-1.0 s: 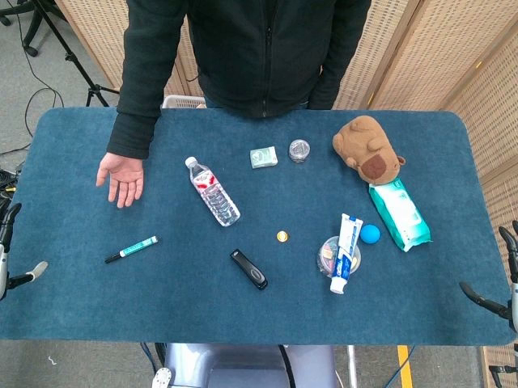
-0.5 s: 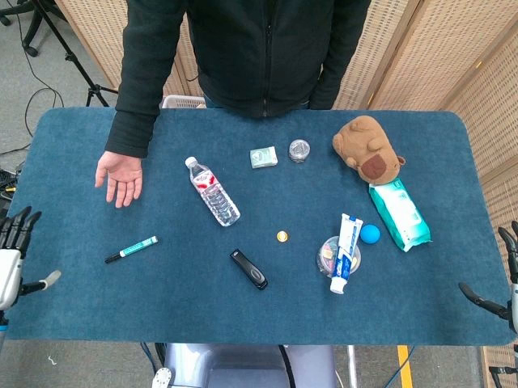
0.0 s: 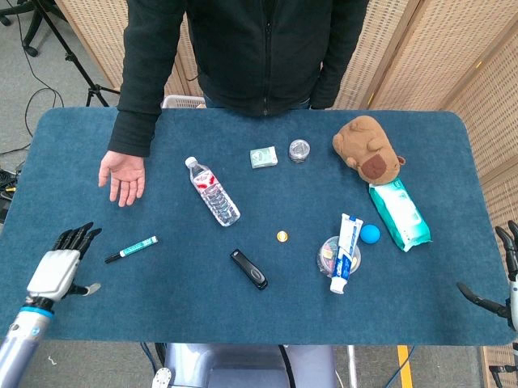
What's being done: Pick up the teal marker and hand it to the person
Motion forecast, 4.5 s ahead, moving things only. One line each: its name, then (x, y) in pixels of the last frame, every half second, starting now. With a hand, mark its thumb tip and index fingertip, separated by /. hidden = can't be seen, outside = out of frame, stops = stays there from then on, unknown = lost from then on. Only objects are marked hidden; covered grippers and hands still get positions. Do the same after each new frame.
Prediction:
teal marker with black cap: (131, 250) (131, 250) (131, 250) (130, 251) (116, 254) (92, 266) (76, 234) (93, 198) (108, 191) (114, 190)
left robot hand: (99, 285)/(101, 230) (123, 265)/(124, 235) (133, 256)/(133, 242) (133, 255)/(130, 246) (117, 258)/(116, 249) (93, 270)/(93, 261) (79, 238)/(76, 229) (97, 203)/(93, 193) (108, 197)/(89, 158) (91, 208)/(56, 151)

